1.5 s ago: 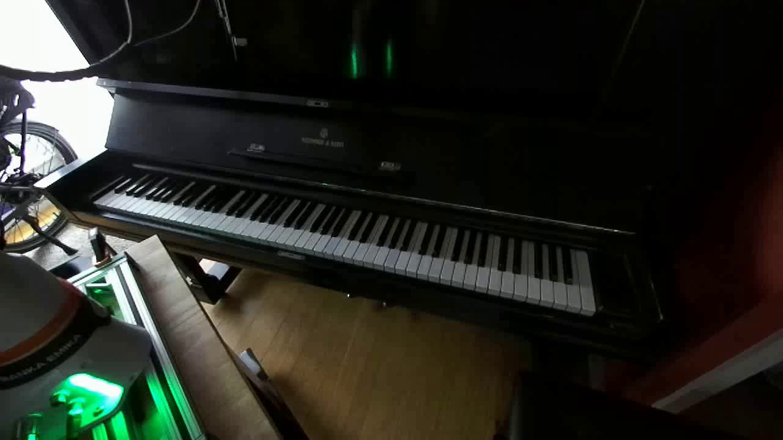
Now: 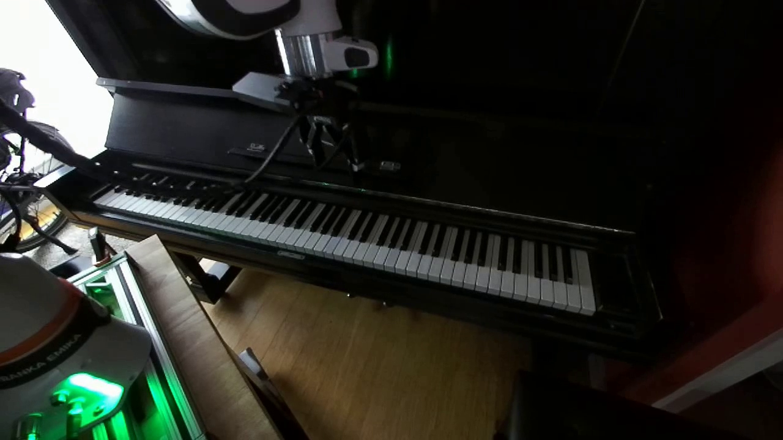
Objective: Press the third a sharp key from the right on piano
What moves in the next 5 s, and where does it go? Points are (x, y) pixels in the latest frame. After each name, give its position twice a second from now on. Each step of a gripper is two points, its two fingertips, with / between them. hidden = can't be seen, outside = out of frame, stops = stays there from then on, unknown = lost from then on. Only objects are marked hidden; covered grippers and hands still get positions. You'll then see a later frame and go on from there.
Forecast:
gripper: (357, 181)/(324, 169) (367, 201)/(333, 187) (372, 219)/(340, 203) (390, 227)/(366, 217) (392, 225)/(386, 223) (397, 229)/(397, 229) (398, 231)/(398, 231) (398, 230)/(398, 230) (403, 216)/(397, 214) (410, 206)/(383, 199) (405, 192)/(367, 182)

